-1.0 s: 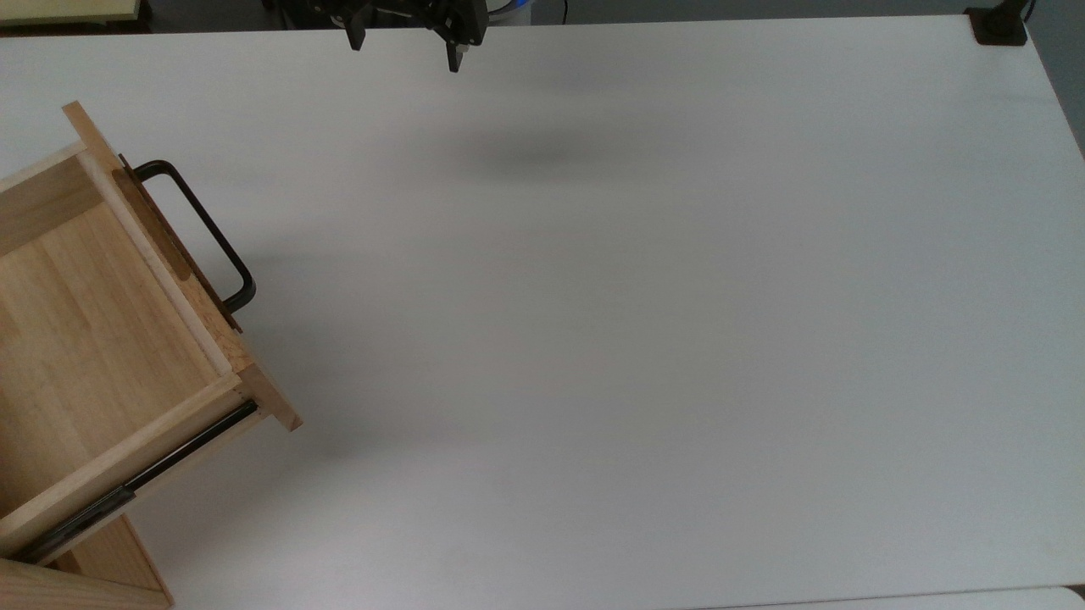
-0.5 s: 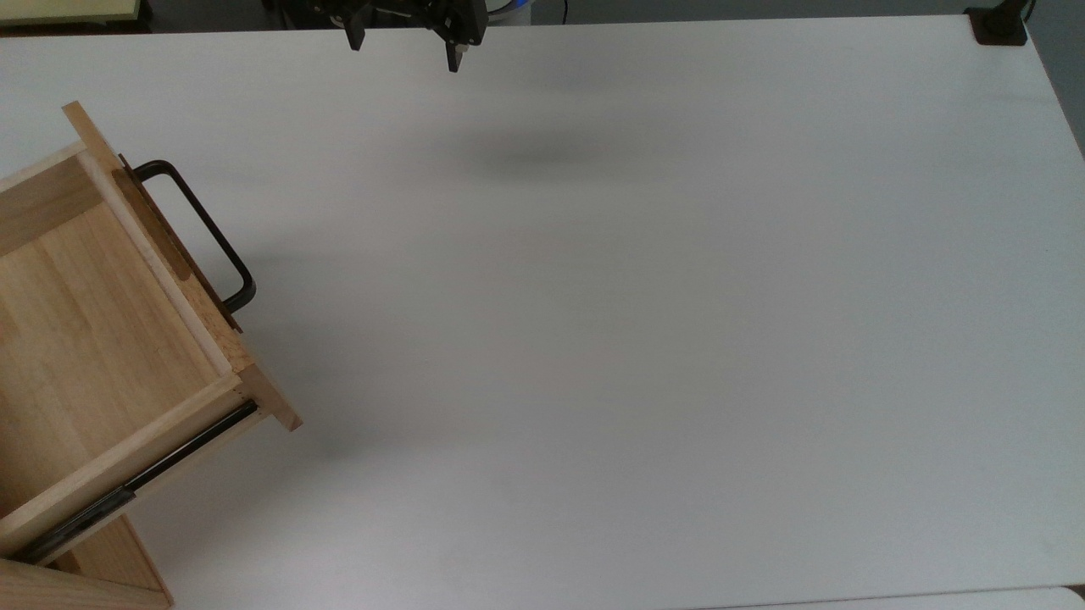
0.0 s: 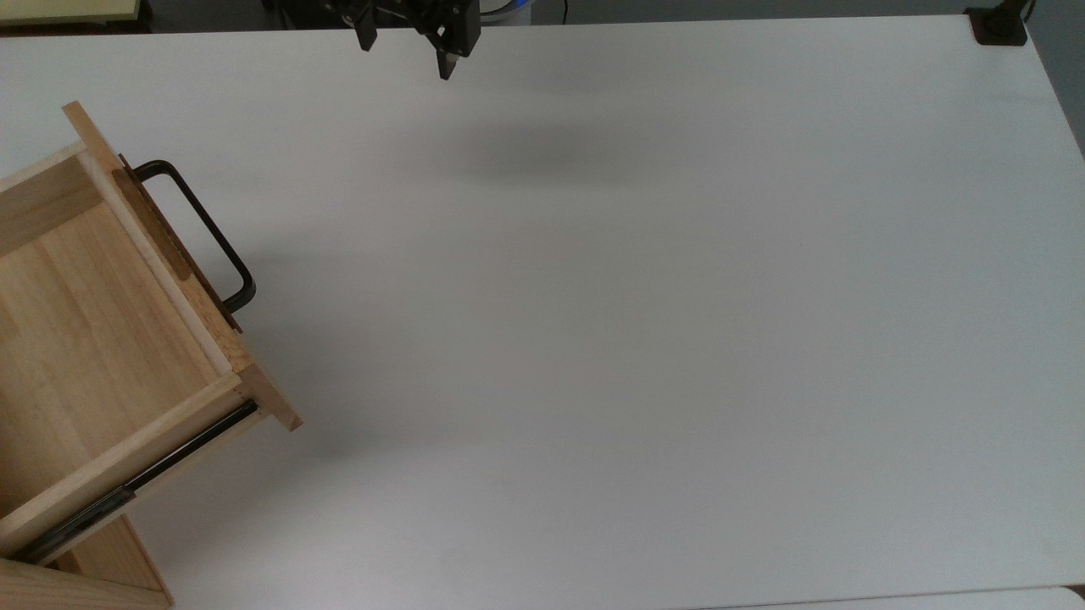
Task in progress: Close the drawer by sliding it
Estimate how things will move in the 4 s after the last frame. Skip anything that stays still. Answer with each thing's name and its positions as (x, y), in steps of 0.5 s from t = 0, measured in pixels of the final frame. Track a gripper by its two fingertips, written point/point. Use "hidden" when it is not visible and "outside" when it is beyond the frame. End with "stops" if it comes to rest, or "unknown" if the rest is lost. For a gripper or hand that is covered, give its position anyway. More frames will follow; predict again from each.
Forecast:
wooden drawer with black handle: (108, 332) (108, 332) (108, 332) (60, 373) (15, 420) (8, 426) stops
gripper: (375, 46)/(447, 73) (378, 113)/(387, 121) (248, 213)/(251, 219) (122, 254)/(123, 259) (10, 300)/(11, 305) outside outside (152, 221)/(176, 258) (313, 89)/(401, 120)

